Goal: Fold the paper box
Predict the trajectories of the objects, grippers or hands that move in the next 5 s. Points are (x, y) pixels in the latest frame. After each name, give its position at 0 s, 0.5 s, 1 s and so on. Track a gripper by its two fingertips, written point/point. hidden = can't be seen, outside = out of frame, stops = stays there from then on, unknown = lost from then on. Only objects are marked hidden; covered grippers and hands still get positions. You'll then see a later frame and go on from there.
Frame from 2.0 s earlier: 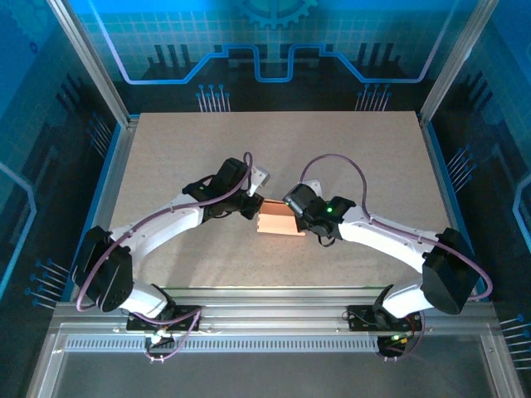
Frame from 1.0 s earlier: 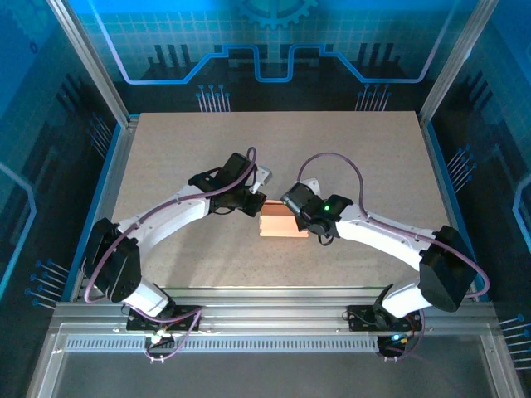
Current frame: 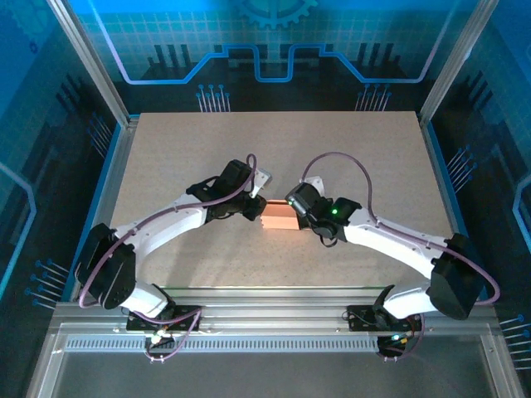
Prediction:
robot's left gripper: (259, 202)/(263, 204) (262, 203)/(262, 203) (262, 202)/(262, 202) (261, 198)/(265, 200) (255, 199)/(265, 204) (248, 205)/(258, 212) (253, 209)/(254, 210) (256, 206)/(256, 206) (256, 207)/(256, 207) (257, 205)/(257, 206) (257, 200)/(257, 200)

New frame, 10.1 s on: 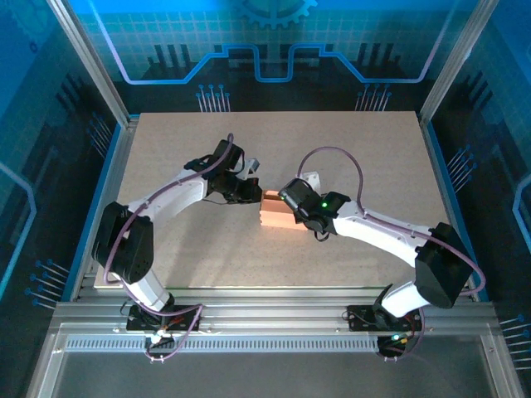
robot's left gripper: (261, 200)/(261, 200) (261, 200)/(261, 200) (260, 201)/(260, 202) (262, 202)/(262, 202) (260, 205)/(263, 206) (252, 208)/(266, 214) (247, 201)/(266, 194) (254, 204)/(264, 195) (257, 204)/(263, 198) (254, 210)/(263, 200) (256, 209)/(262, 203)

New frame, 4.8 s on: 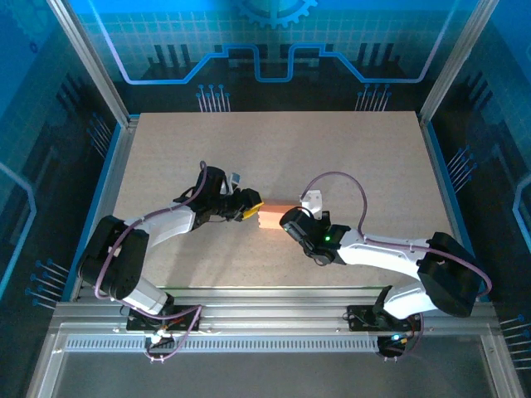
robot's right gripper: (310, 210)/(310, 210) (309, 211)/(311, 211) (301, 214)/(318, 212) (296, 205)/(322, 203) (304, 205)/(320, 216) (304, 206)/(310, 213) (307, 208)/(310, 211) (298, 204)/(319, 198) (294, 220)/(302, 198) (300, 219)/(302, 206) (301, 218)/(302, 208)

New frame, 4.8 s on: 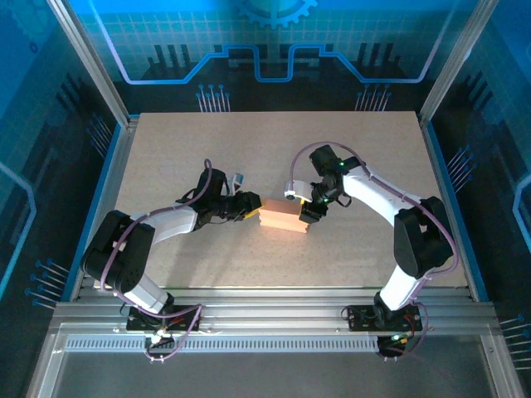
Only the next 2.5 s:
pink paper box: (284, 216) (285, 200) (286, 184) (287, 176) stops
robot's left gripper: (257, 209)/(262, 205) (249, 205)/(266, 195) (217, 187)/(238, 178) (207, 186)/(229, 179) (172, 191)/(201, 191) (173, 180)/(201, 181)
robot's right gripper: (301, 218)/(302, 208) (306, 210)/(308, 200) (304, 182)/(307, 173) (294, 192)/(304, 166) (341, 184)/(370, 176) (346, 193)/(374, 190)

